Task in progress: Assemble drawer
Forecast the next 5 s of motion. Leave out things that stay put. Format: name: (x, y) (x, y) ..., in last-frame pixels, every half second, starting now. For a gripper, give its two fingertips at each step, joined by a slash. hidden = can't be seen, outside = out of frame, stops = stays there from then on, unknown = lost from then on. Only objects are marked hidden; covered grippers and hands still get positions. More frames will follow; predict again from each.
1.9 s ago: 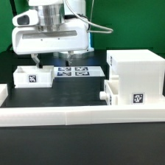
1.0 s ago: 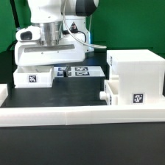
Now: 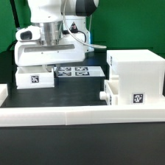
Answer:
white drawer with knob: (35, 77) (45, 72) (50, 70) (56, 72) (61, 73) (64, 74) (69, 76) (75, 77) (81, 78) (86, 78) (91, 79)
gripper: (51, 78)/(52, 78) (59, 73)/(60, 73) (64, 68)/(66, 68) (63, 68)/(64, 67) (61, 67)/(61, 67) (59, 71)/(59, 71) (63, 73)/(63, 73) (66, 75)/(66, 75) (75, 75)/(75, 74) (80, 76)/(80, 76) (84, 76)/(84, 76)

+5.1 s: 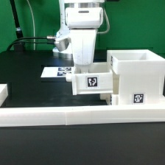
white drawer with knob: (92, 79) (91, 79) (93, 79) (93, 79) (95, 80) (98, 80) (99, 80) (100, 80) stops
gripper: (85, 76)/(85, 76) (85, 77)/(85, 76) (85, 77)/(85, 76) (85, 77)/(85, 76) (85, 77)/(85, 76) (86, 77)/(86, 76) (89, 77)/(89, 76) (90, 77)/(89, 76) (93, 77)/(90, 71) (82, 63)/(79, 55) (67, 63)/(64, 55)

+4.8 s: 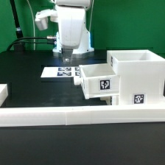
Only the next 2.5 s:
white drawer with knob: (100, 81) (100, 81) (102, 80) (106, 80) (115, 80) (124, 79)
gripper: (67, 62)/(65, 54) (61, 74)/(58, 64) (60, 81)/(61, 69) (81, 81)/(82, 68) (99, 80)/(101, 67) (87, 75)/(91, 62)

